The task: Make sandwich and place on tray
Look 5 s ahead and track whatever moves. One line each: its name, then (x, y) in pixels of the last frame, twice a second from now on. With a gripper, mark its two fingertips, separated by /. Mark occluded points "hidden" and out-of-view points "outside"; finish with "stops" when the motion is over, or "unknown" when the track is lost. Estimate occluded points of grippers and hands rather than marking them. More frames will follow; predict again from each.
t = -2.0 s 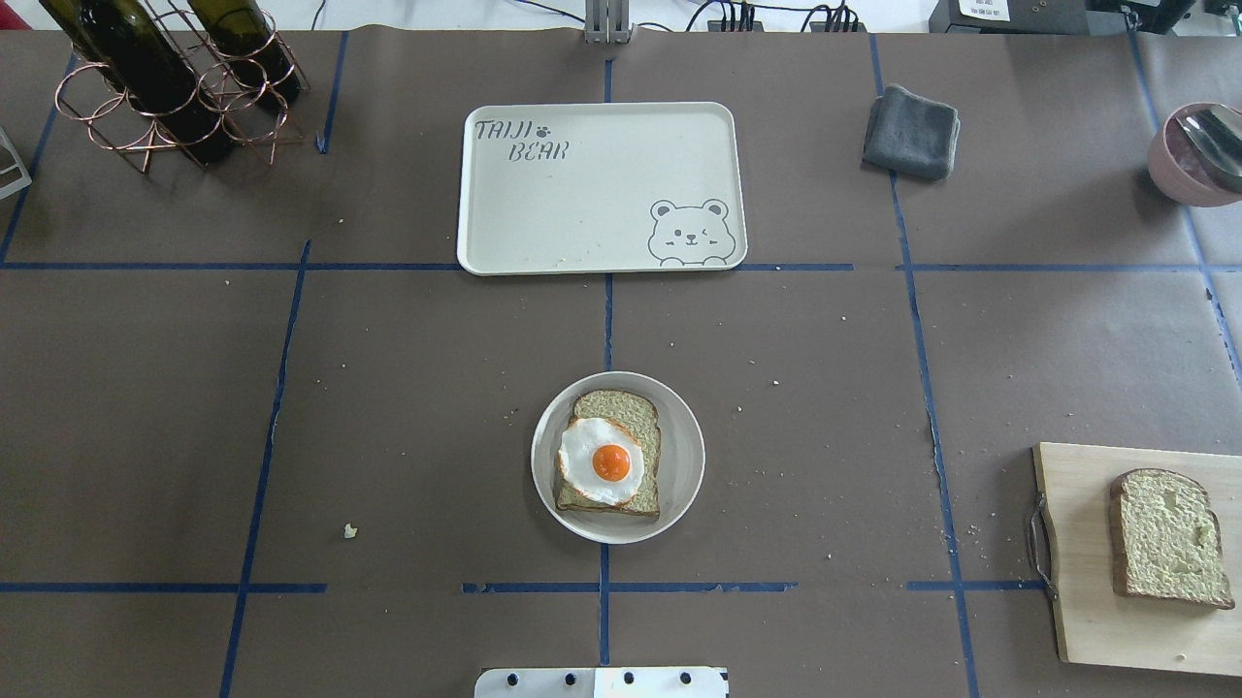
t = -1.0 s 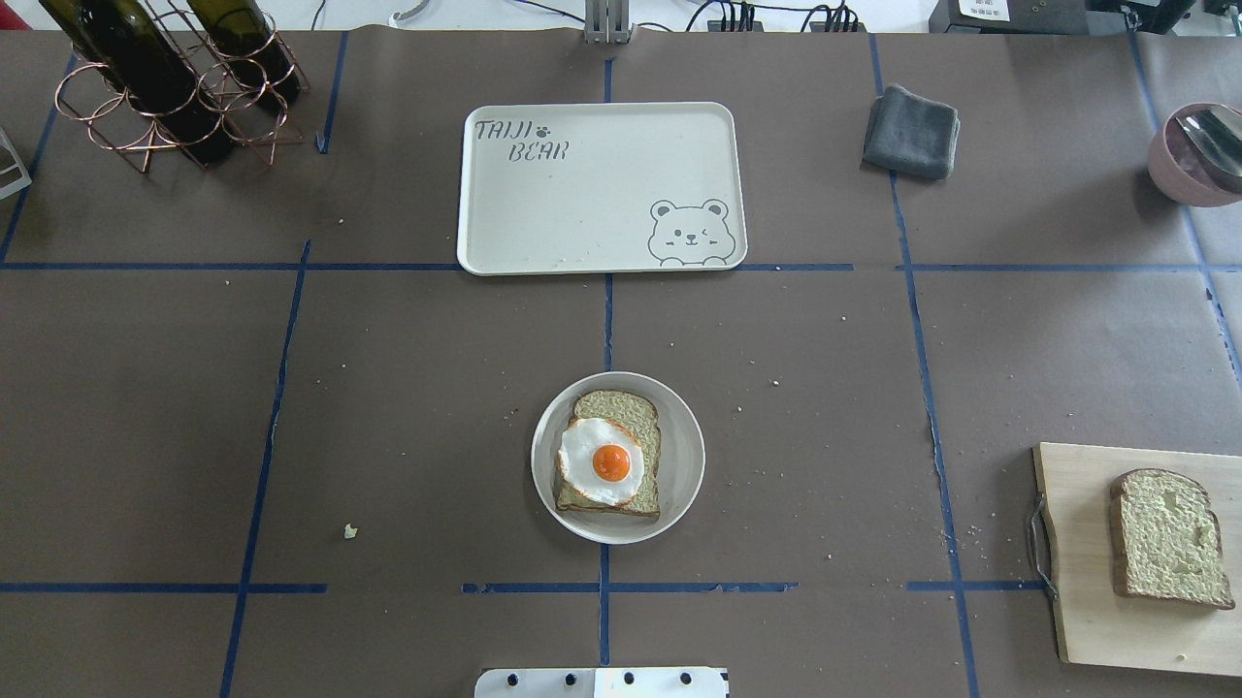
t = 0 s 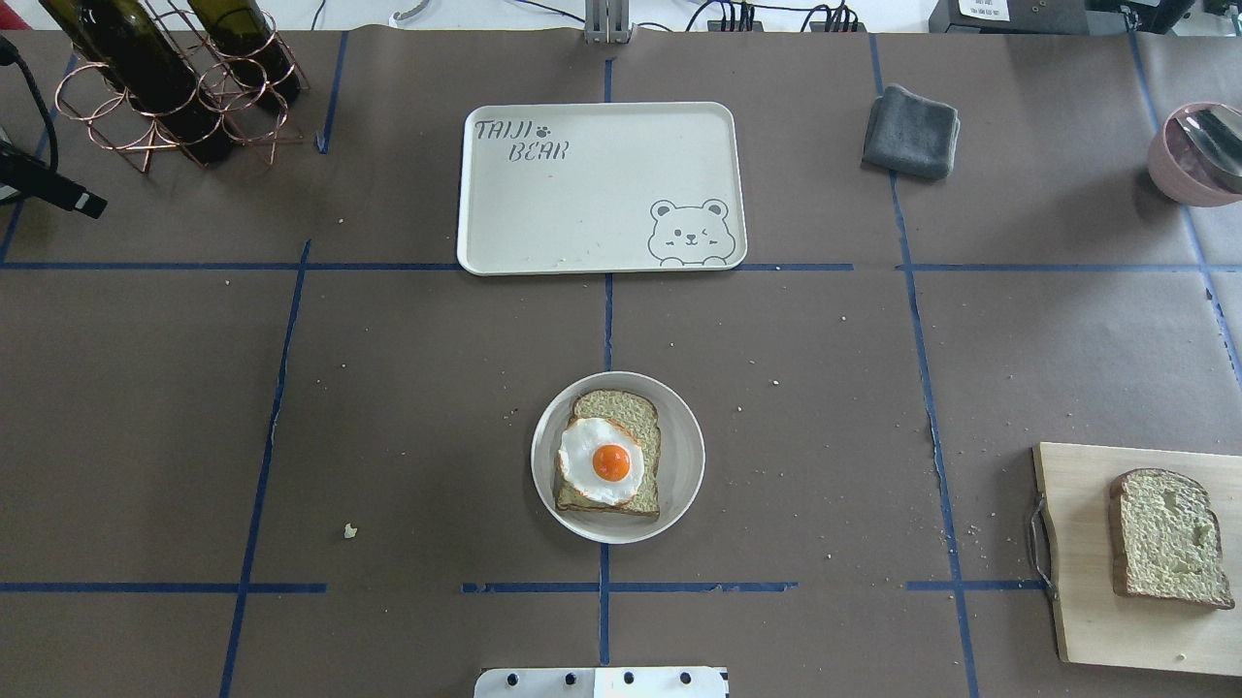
plain bread slice: (1170, 537) (1170, 537) (1170, 537) (1170, 537) (1170, 537) (1170, 537) (1170, 537) (1167, 537) (1152, 528) (1086, 484) (907, 380)
robot's left gripper: (71, 185)/(128, 213) (143, 207)/(200, 225) (175, 218)/(233, 232) stops
robot's right gripper: outside (1226, 430)/outside (1207, 494)/outside (1182, 525)/outside (1184, 534)/(1227, 537) (1191, 539)/(1223, 542) (1192, 544)/(1226, 547) (1201, 546)/(1217, 547) (1190, 537)/(1198, 537) (1127, 487)/(1132, 488) (946, 383)/(950, 385)

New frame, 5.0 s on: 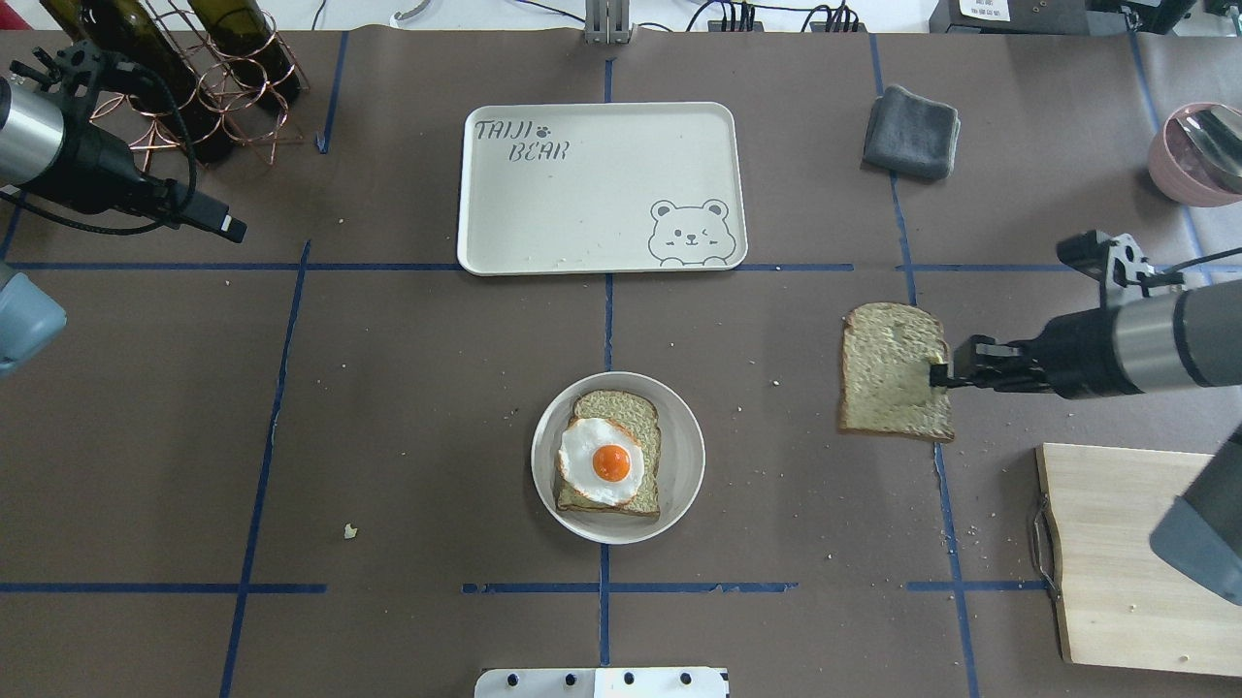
plain bread slice: (895, 372) (762, 358) (612, 437) (609, 447) (609, 448) (608, 448) (607, 448) (607, 448) (609, 448) (616, 448) (627, 437)
robot's left gripper: (184, 222)/(241, 235) (192, 223)/(250, 231) (218, 243)/(275, 247) (225, 248)/(282, 252) (292, 267)/(352, 268) (412, 338)/(474, 333) (486, 414)/(522, 411) (516, 459)/(545, 458) (530, 467)/(550, 467) (541, 465)/(553, 465) (555, 452)/(558, 452)
robot's right gripper: (930, 377)/(934, 378) (743, 373)/(748, 375) (653, 435)/(659, 436) (646, 448)/(652, 449) (635, 433)/(673, 438) (697, 353)/(774, 372) (808, 320)/(888, 326) (879, 307)/(958, 308) (897, 302)/(976, 303) (907, 304)/(986, 305) (973, 311)/(1052, 305)

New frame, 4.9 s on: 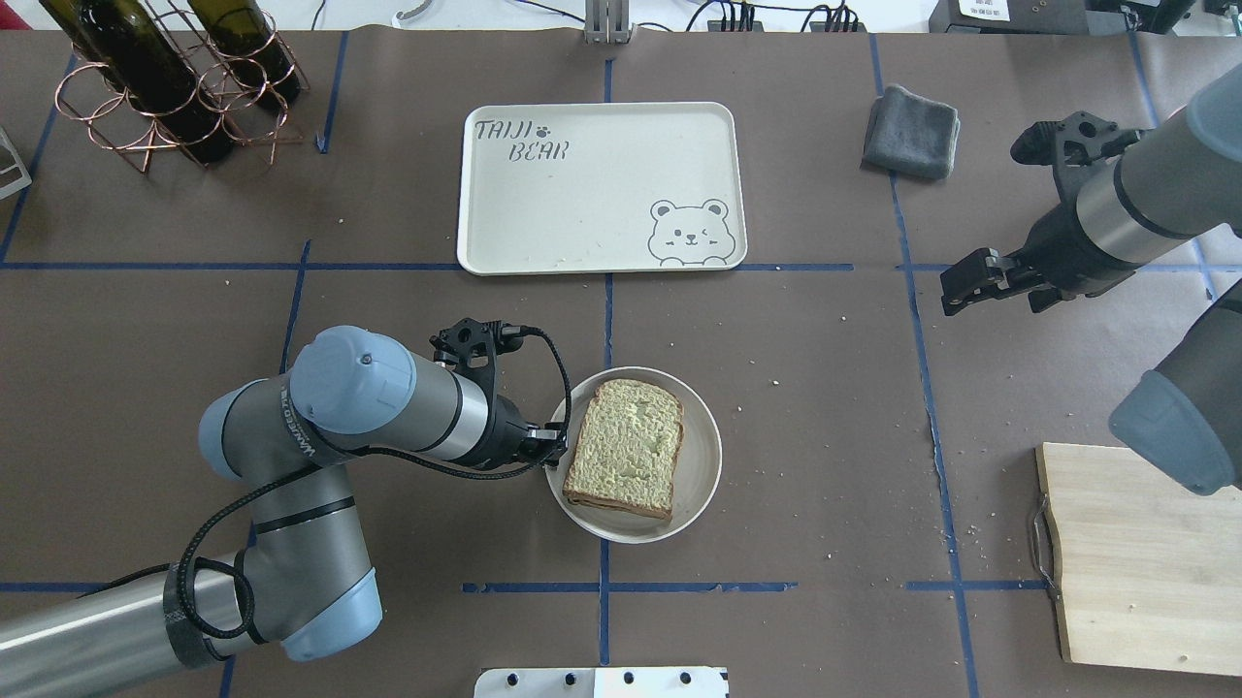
plain bread slice: (625, 446) (637, 406) (629, 255) (613, 212) (597, 172) (590, 146) stops
round white plate: (633, 454) (646, 417) (639, 272) (622, 228) (604, 185) (596, 158) stops
bread slice with egg topping: (625, 454) (637, 415) (637, 272) (622, 230) (607, 189) (600, 163) stops
fried egg: hidden hidden (627, 269) (614, 230) (602, 189) (596, 163) stops
robot's left gripper: (552, 457)/(555, 457) (563, 402)/(565, 401) (563, 310)/(566, 308) (557, 245)/(559, 243) (551, 222)/(553, 219) (554, 215)/(556, 211) (494, 241)/(531, 196) (374, 244)/(439, 215) (209, 198)/(289, 205) outside/(67, 165) outside
robot's right gripper: (949, 308)/(1029, 305) (1071, 320)/(1151, 306) (1204, 324)/outside outside outside outside outside outside outside outside outside

